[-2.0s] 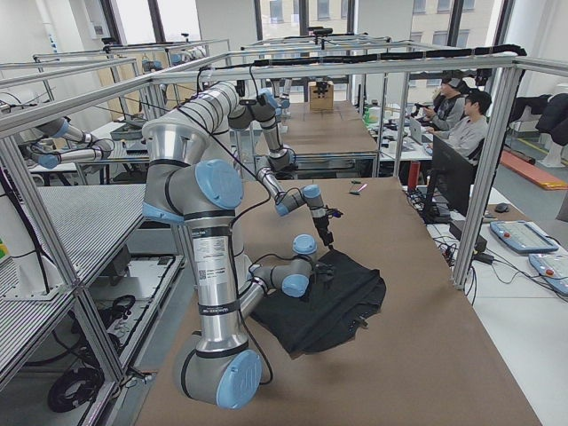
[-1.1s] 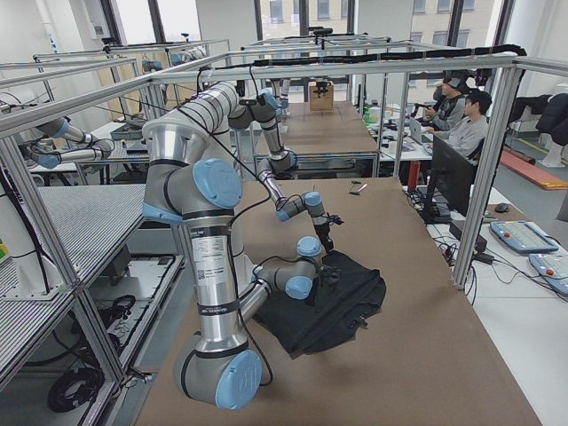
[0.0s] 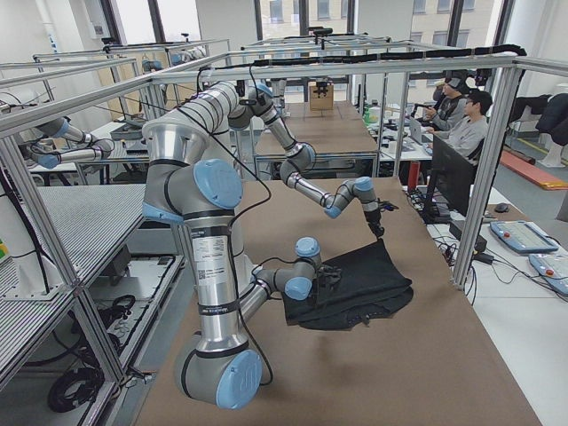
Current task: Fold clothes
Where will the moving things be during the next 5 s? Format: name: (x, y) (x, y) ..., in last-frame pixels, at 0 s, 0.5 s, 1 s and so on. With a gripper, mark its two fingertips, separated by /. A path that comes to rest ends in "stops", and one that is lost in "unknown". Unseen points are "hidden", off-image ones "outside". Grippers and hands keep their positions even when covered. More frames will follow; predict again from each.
black T-shirt: (348, 290) (357, 289) (365, 287) (367, 287) (367, 287) (367, 287) (367, 287) (367, 287) (367, 287) (358, 291) (352, 294)
left gripper: (309, 303)/(313, 303) (308, 301)/(312, 301) (306, 299)/(311, 299) (307, 295)/(312, 294) (308, 289)/(313, 287) (309, 288)/(314, 285) (310, 290)/(315, 288) (310, 291)/(315, 289) (311, 292)/(314, 290) (299, 297)/(302, 295) (299, 302)/(303, 301)
right gripper: (379, 239)/(382, 238) (396, 244)/(400, 242) (413, 249)/(419, 247) (411, 246)/(417, 245) (406, 242)/(411, 241) stops

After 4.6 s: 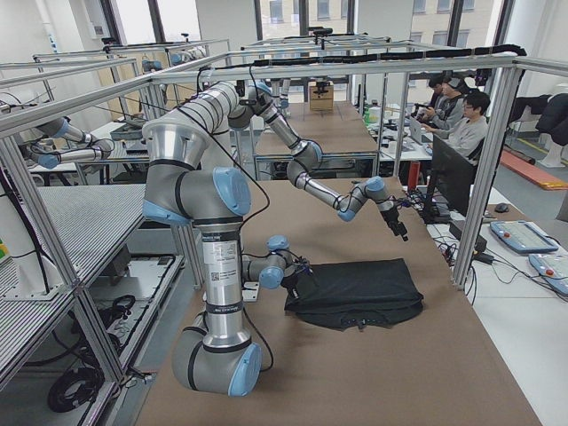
left gripper: (295, 298)/(297, 297) (300, 303)/(304, 302) (306, 308)/(312, 306) (316, 310)/(321, 308) (324, 313)/(329, 310) (328, 320)/(333, 317) (331, 327)/(337, 324) (336, 325)/(342, 321) (341, 308)/(347, 306) (339, 311)/(344, 308) (338, 313)/(343, 311)

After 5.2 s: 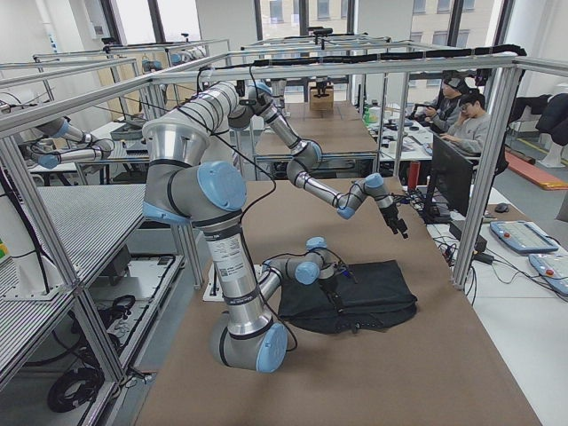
left gripper: (338, 314)/(343, 311) (347, 315)/(352, 312) (355, 316)/(360, 313) (363, 316)/(368, 312) (370, 313)/(375, 310) (368, 310)/(373, 308) (344, 309)/(349, 307) (319, 308)/(324, 306) (296, 309)/(301, 308) (277, 319)/(286, 320) (278, 323)/(286, 325)

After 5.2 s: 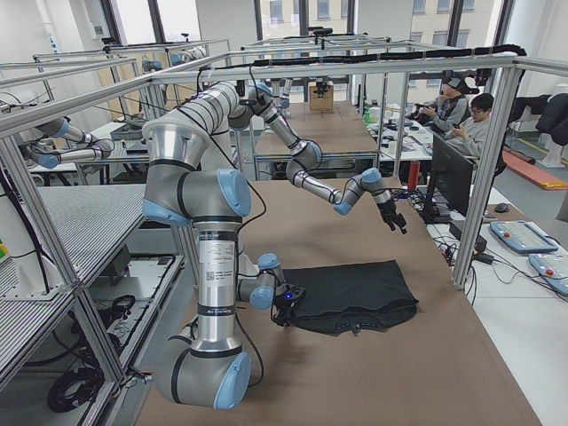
left gripper: (278, 325)/(287, 327) (277, 313)/(284, 315) (277, 302)/(281, 303) (276, 297)/(280, 298) (275, 297)/(278, 298) (273, 297)/(277, 298) (273, 298)/(277, 299) (273, 299)/(277, 300) (274, 297)/(277, 298) (274, 295)/(278, 295) (286, 292)/(290, 293)
right gripper: (401, 234)/(406, 233) (399, 234)/(405, 232) (397, 234)/(403, 232) (374, 238)/(379, 236) (337, 245)/(343, 243) (302, 251)/(307, 250) (292, 257)/(297, 255) (282, 262)/(288, 261) (281, 257)/(285, 256) (280, 251)/(284, 250) (292, 245)/(295, 244)

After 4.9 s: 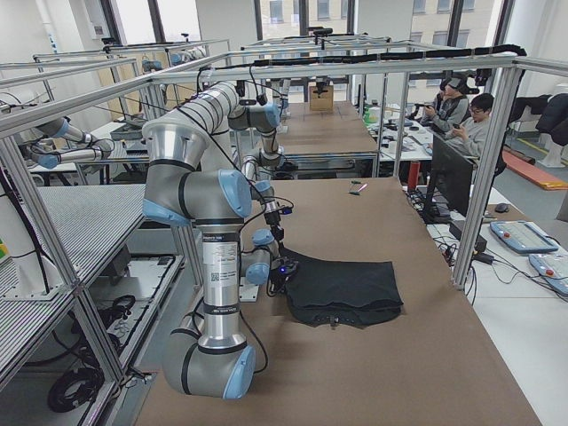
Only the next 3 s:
black T-shirt: (340, 289) (352, 289) (363, 289) (367, 289) stops
left gripper: (274, 293)/(278, 294) (317, 291)/(320, 291) (359, 289)/(363, 289) (380, 299)/(385, 299) (398, 310)/(405, 310) (407, 316)/(414, 316) outside
right gripper: (280, 247)/(283, 246) (322, 242)/(326, 241) (365, 237)/(369, 236) (384, 241)/(389, 239) (399, 247)/(405, 244) (397, 231)/(403, 229) (379, 193)/(385, 193)

